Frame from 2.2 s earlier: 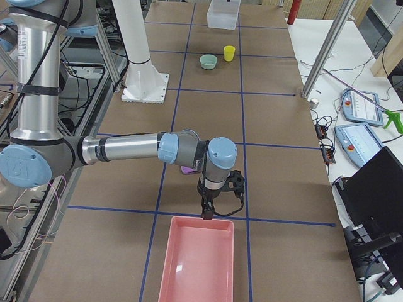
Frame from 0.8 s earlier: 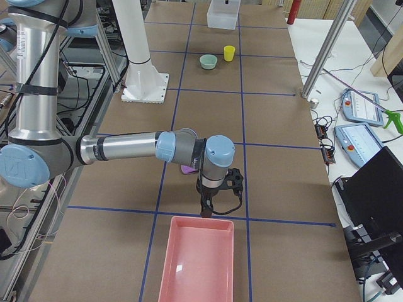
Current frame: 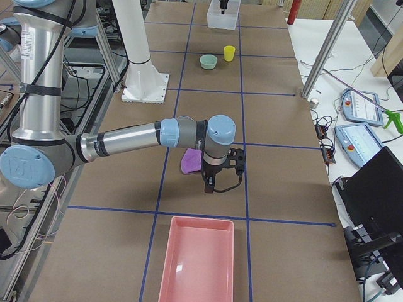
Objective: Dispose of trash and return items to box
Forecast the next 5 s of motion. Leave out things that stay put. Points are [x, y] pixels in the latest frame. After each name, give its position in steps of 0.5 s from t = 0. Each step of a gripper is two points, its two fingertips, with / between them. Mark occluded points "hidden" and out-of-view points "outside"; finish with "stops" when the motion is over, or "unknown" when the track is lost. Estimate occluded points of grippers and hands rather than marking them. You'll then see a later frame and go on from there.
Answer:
robot's left gripper: [228, 7]/[225, 12] [226, 12]/[224, 17] [225, 15]/[223, 20] [222, 22]/[221, 27] [214, 36]/[212, 42] [212, 45]/[210, 51] stops
robot's right gripper: [207, 173]/[207, 194] [213, 152]/[210, 169] [207, 150]/[203, 165] [205, 149]/[202, 164] [205, 149]/[203, 155] [209, 149]/[209, 149] [214, 151]/[214, 151] [211, 140]/[209, 148] [210, 140]/[207, 155] [207, 145]/[204, 159] [205, 149]/[203, 158]

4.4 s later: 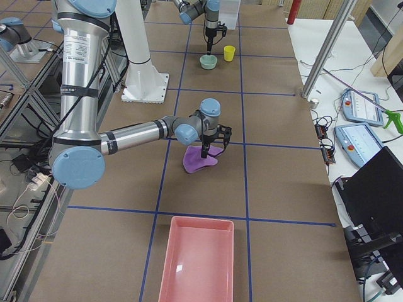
purple cloth: [201, 159] [202, 156] [203, 154] [204, 155] [205, 169] [207, 183] [203, 207] [197, 234] [191, 261] stops
mint green bowl: [208, 62] [208, 62] [208, 62] [208, 62] [207, 62] [206, 62] [213, 48] [224, 30] [234, 12] [232, 11] [230, 12]
robot's left gripper: [212, 49]/[211, 55] [212, 48]/[211, 54] [212, 49]/[211, 54] [211, 50]/[210, 56] [210, 53]/[209, 58] [208, 56]/[208, 57] [215, 42]/[215, 42] [229, 20]/[229, 20] [239, 2]/[239, 2] [240, 0]/[240, 1] [234, 4]/[233, 4]
robot's right gripper: [208, 145]/[205, 158] [205, 149]/[203, 159] [203, 150]/[203, 151] [208, 146]/[208, 147] [213, 157]/[213, 158] [213, 180]/[213, 181] [210, 227]/[211, 228] [192, 245]/[194, 256] [205, 214]/[208, 237] [211, 192]/[213, 214] [213, 181]/[213, 202]

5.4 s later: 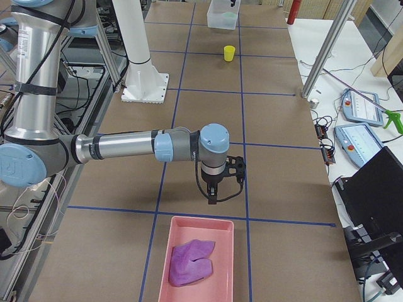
yellow cup: [229, 53] [229, 53] [229, 53] [229, 53] [229, 53] [229, 53] [230, 51] [235, 40] [233, 29] [230, 17] [227, 6]
robot's left gripper: [235, 3]/[234, 4] outside/[243, 2] [235, 19]/[235, 25] [229, 31]/[230, 38] [232, 37]/[233, 43] [231, 42]/[232, 48] [230, 46]/[231, 50] [232, 43]/[232, 43] [243, 12]/[243, 12] outside outside

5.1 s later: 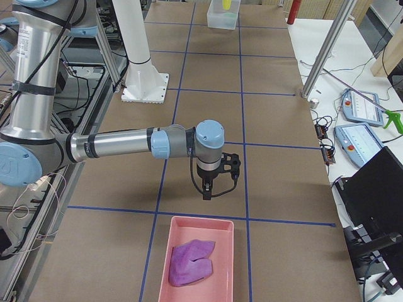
robot's left gripper: outside outside [225, 0]/[225, 0] [225, 1]/[225, 1] [225, 2]/[225, 2] [226, 2]/[225, 4] outside/[228, 2] outside outside outside outside
robot's right gripper: [208, 177]/[207, 198] [208, 177]/[207, 197] [208, 177]/[207, 197] [208, 177]/[207, 197] [207, 177]/[207, 197] [207, 177]/[207, 197] [207, 177]/[207, 198] [207, 178]/[207, 198] [205, 181]/[204, 202] stops

